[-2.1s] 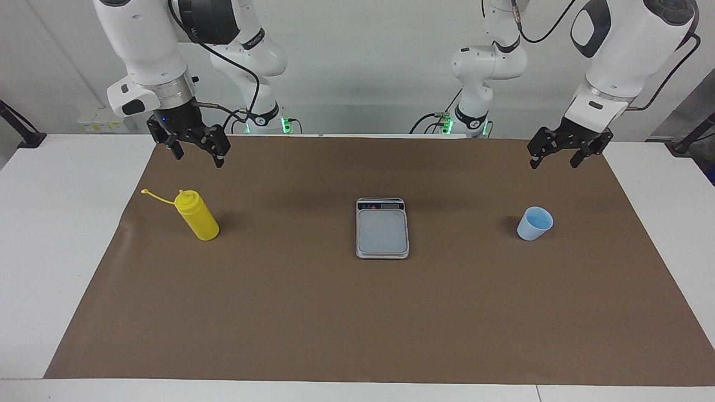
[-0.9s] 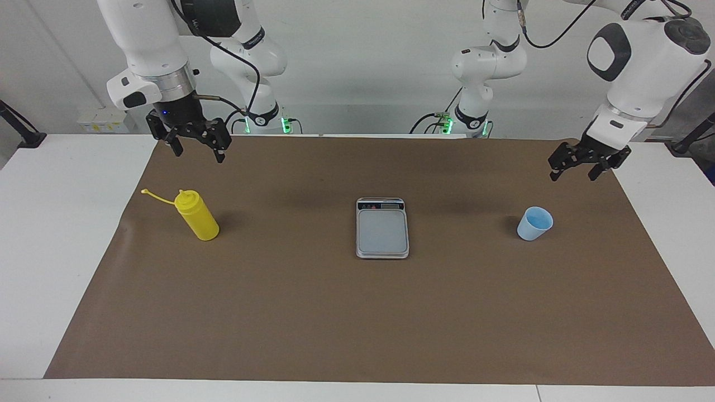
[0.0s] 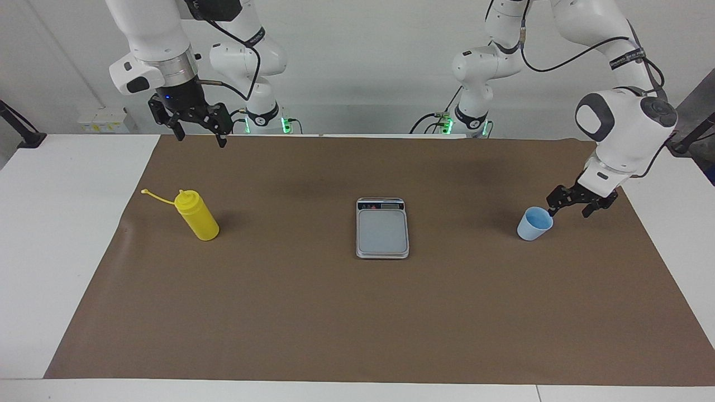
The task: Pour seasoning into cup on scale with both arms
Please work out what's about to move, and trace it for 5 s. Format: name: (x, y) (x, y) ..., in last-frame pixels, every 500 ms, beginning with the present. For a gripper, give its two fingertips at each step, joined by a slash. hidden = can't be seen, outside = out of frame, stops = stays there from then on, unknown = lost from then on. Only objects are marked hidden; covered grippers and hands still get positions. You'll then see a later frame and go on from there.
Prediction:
light blue cup: (534, 223) (534, 223) (534, 223) (534, 223) (534, 223) (534, 224) (519, 229) (485, 233) (450, 229) (420, 223) (396, 220)
robot's left gripper: (553, 212)/(585, 212) (546, 216)/(576, 216) (543, 218)/(568, 218) (547, 220)/(559, 220) (548, 220)/(552, 221) (549, 221)/(550, 221) (536, 226)/(537, 226) (498, 230)/(499, 230) (455, 224)/(456, 224) (425, 214)/(426, 213) (407, 215)/(408, 215)

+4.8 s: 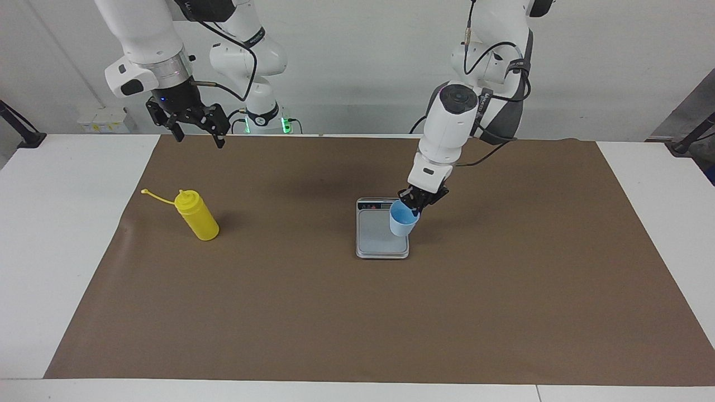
light blue cup: (403, 219) (388, 222) stops
robot's left gripper: (415, 213)/(416, 213) (399, 217)/(400, 217) (395, 217)/(396, 217) (394, 218)/(395, 218) (394, 219)/(396, 218) (389, 222)/(402, 219) (389, 218)/(402, 215) (398, 209)/(412, 205) (445, 200)/(460, 196) (526, 181)/(542, 178) (555, 167)/(574, 166)
robot's right gripper: (182, 139)/(220, 145) (182, 139)/(220, 145) (182, 139)/(220, 145) (181, 139)/(219, 145) (181, 139)/(219, 145) (181, 139)/(219, 145) (182, 139)/(219, 145) (165, 150)/(204, 150) (141, 159)/(180, 150) (127, 165)/(162, 150) (130, 172)/(164, 155)

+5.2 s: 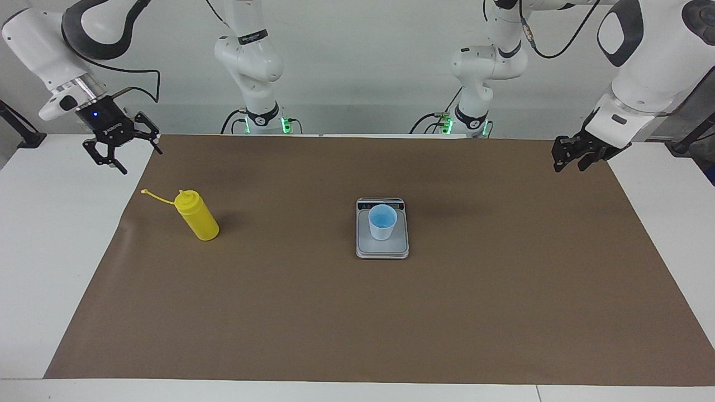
robot's left gripper: (558, 168)/(581, 167) (540, 165)/(577, 163) stops
robot's right gripper: (127, 173)/(160, 154) (131, 184)/(161, 163) (135, 197)/(162, 175) (147, 207)/(171, 183) (165, 219)/(185, 194) (175, 218)/(194, 192) (185, 225)/(203, 199) (190, 230)/(208, 204) (195, 232)/(213, 205) (199, 232)/(214, 209) (208, 230)/(217, 216)

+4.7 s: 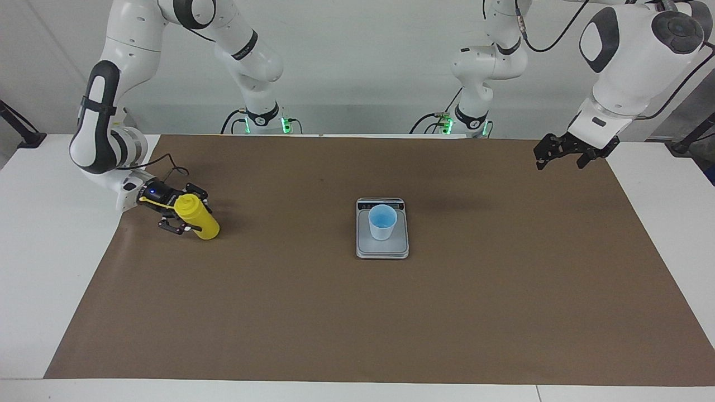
yellow squeeze bottle: (197, 217) (206, 219) (221, 220) (257, 228) (292, 231) (318, 232) (324, 230) (328, 227) (329, 223) (331, 218) (330, 215)
robot's right gripper: (203, 231)/(214, 214) (215, 231)/(223, 218) (231, 234)/(239, 222) (264, 242)/(272, 230) (304, 250)/(312, 240) (324, 248)/(331, 238) (331, 245)/(336, 235) (334, 241)/(337, 231) (330, 238)/(334, 229) (332, 234)/(337, 226) (330, 231)/(334, 223)

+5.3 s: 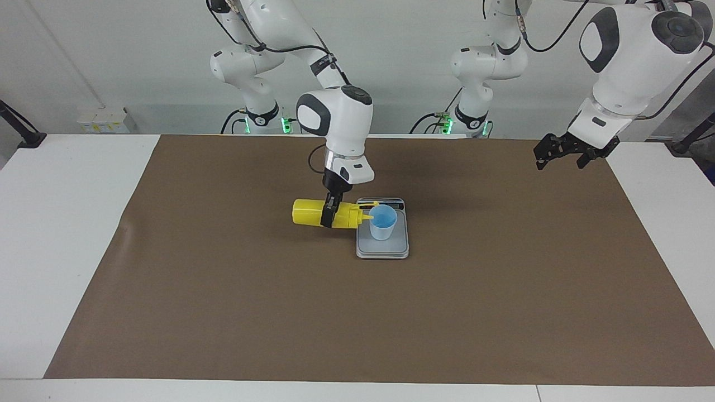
yellow squeeze bottle: (328, 213) (333, 208) (337, 207) (341, 207) (338, 205) (326, 207) (312, 209) (293, 212) (266, 217) (237, 223) (213, 220)
robot's right gripper: (327, 230)/(330, 222) (332, 225)/(333, 218) (337, 223)/(336, 218) (340, 222)/(339, 218) (337, 222)/(337, 218) (325, 223)/(327, 218) (310, 226)/(316, 220) (291, 230)/(299, 222) (265, 235)/(273, 226) (240, 242)/(249, 232) (216, 237)/(225, 227)

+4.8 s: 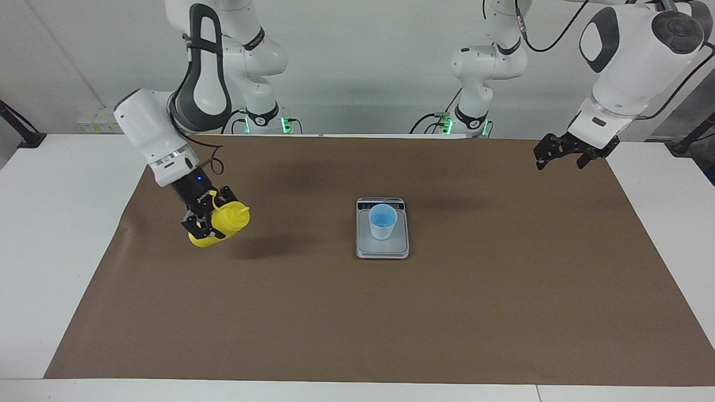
yellow squeeze bottle: (220, 223) (204, 217) (216, 220) (219, 222) (210, 224) (207, 226) stops
robot's right gripper: (225, 241)/(235, 231) (212, 232)/(222, 222) (226, 232)/(235, 222) (230, 237)/(238, 226) (215, 237)/(227, 224) (208, 241)/(226, 221) (203, 242)/(224, 217) (188, 233)/(210, 210) (178, 228)/(199, 205) (155, 213)/(178, 189) (146, 194)/(171, 170)

